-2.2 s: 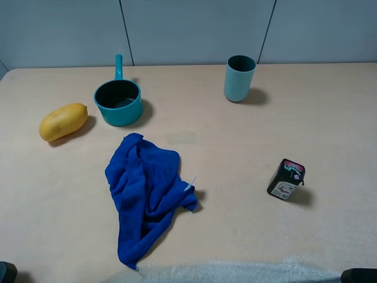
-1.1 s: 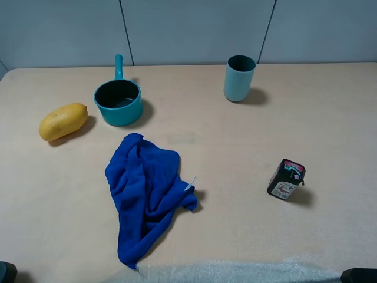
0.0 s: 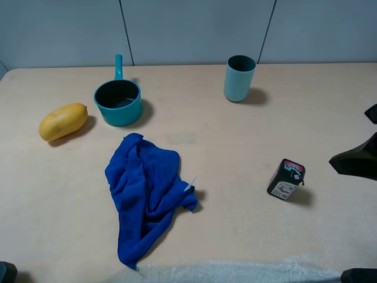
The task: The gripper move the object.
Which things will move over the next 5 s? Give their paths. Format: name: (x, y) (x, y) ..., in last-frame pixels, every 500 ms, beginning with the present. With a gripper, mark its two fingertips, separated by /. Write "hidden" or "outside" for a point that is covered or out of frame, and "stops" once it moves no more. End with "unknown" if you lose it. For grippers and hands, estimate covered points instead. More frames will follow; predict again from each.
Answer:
small black printed box: (286, 179) (286, 179) (286, 179) (286, 179) (286, 179) (286, 179) (286, 179) (286, 179) (285, 179) (285, 173) (282, 151)
black robot gripper: (330, 162)/(365, 113) (305, 172)/(328, 126) (290, 177)/(308, 136) (280, 185)/(296, 146) (275, 194)/(289, 157) (273, 201)/(287, 165) (272, 203)/(287, 167) (272, 199)/(285, 173) (272, 193)/(285, 178) (271, 185)/(286, 174) (266, 162)/(286, 156)

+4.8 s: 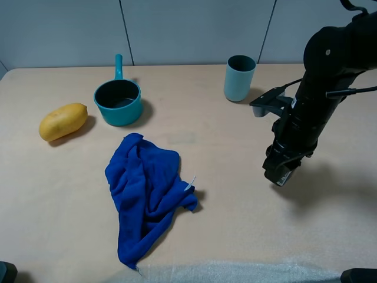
small black printed box: (285, 168) (280, 133) (281, 98) (298, 83) (297, 67) (293, 71) (288, 76) (285, 81) (282, 83) stops
black robot gripper: (269, 179)/(287, 171) (264, 145)/(284, 140) (263, 107)/(286, 106) (281, 90)/(303, 91) (282, 74)/(302, 74) (280, 78)/(299, 78) (275, 83)/(293, 83) (272, 88)/(291, 88) (267, 90)/(293, 90) (263, 90)/(296, 91) (265, 85)/(300, 86)

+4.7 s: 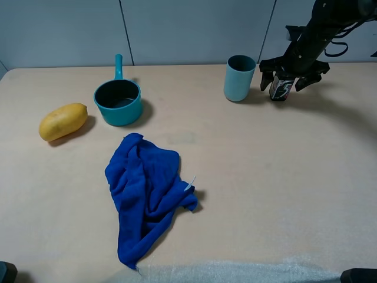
black robot gripper: (262, 90)/(297, 91) (267, 82)/(303, 82) (273, 71)/(312, 71) (289, 57)/(334, 58) (309, 40)/(359, 40) (339, 21)/(376, 22) (363, 15)/(376, 16) outside outside outside outside

